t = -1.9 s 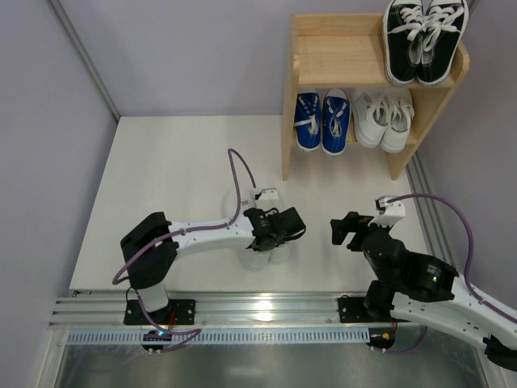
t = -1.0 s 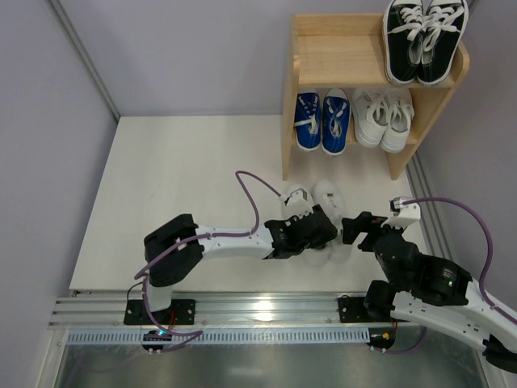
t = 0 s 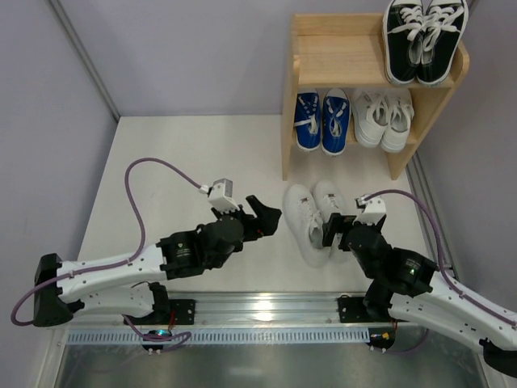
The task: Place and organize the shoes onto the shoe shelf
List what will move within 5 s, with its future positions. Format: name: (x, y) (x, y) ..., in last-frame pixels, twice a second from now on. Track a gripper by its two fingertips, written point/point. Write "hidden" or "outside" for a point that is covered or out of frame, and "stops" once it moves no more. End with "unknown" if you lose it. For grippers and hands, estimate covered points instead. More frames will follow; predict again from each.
large white sneaker: (306, 226) (306, 226) (305, 226) (307, 230) (312, 215) (317, 156) (311, 73) (316, 26) (329, 17) (321, 31) (317, 32)
large white sneaker: (334, 221) (334, 221) (333, 221) (335, 226) (340, 205) (352, 134) (353, 59) (357, 20) (367, 14) (360, 32) (357, 35)
robot's left gripper: (254, 215)/(279, 210) (219, 227)/(243, 221) (214, 230)/(238, 224) (212, 231)/(235, 225) (211, 231)/(236, 225) (210, 227)/(234, 221) (205, 226)/(227, 220) (194, 230)/(214, 222) (188, 232)/(208, 224) (187, 234)/(206, 225) (184, 234)/(202, 225)
robot's right gripper: (325, 225)/(355, 225) (310, 234)/(330, 231) (316, 236)/(325, 235) (318, 235)/(325, 234) (330, 226)/(336, 224) (343, 165)/(349, 161) (330, 89)/(338, 87) (340, 29)/(350, 28) (352, 17)/(361, 17) (336, 45)/(344, 44) (337, 42)/(345, 41)

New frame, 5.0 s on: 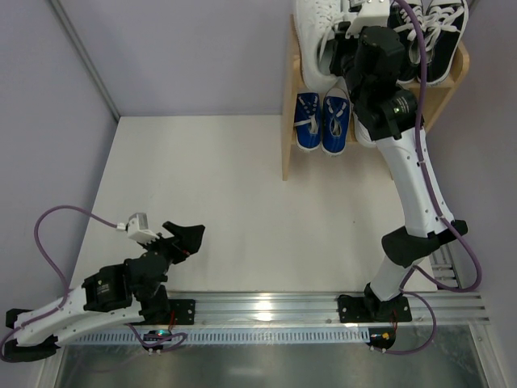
robot's left gripper: (184, 234)/(202, 225) (183, 234)/(202, 225) (183, 235)/(202, 225) (181, 235)/(200, 225) (181, 235)/(200, 225) (197, 215)/(215, 213) (252, 168)/(252, 168) (293, 132)/(293, 132) (305, 112)/(305, 112) (309, 92)/(309, 92) (317, 88)/(317, 88)
robot's right gripper: (337, 42)/(345, 42) (335, 39)/(343, 38) (333, 37)/(340, 36) (339, 16)/(362, 18) (333, 12)/(367, 15) (376, 0)/(411, 5) (402, 64)/(402, 64) (370, 107)/(370, 107) (361, 131)/(361, 131) (358, 146)/(359, 146) (359, 148)/(359, 148)

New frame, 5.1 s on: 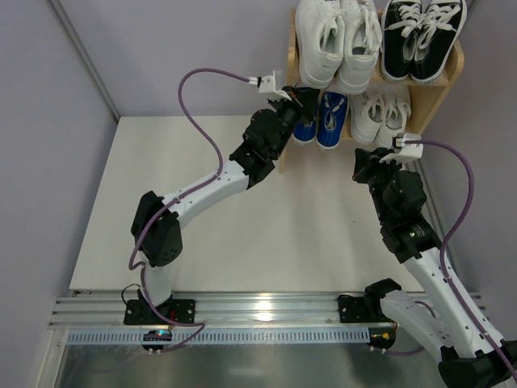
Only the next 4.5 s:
robot's left gripper: (317, 88)/(317, 88) (300, 77)/(300, 77) (310, 80)/(310, 80) (265, 105)/(271, 104) (222, 147)/(248, 143) (207, 181)/(235, 180) (183, 179)/(213, 177) (165, 168)/(195, 172) (177, 166)/(208, 172) (176, 161)/(206, 165)
robot's right gripper: (359, 149)/(359, 149) (358, 150)/(358, 150) (358, 150)/(358, 150) (362, 147)/(363, 147) (357, 158)/(379, 161) (340, 176)/(369, 175) (337, 190)/(364, 185) (334, 192)/(362, 188) stops

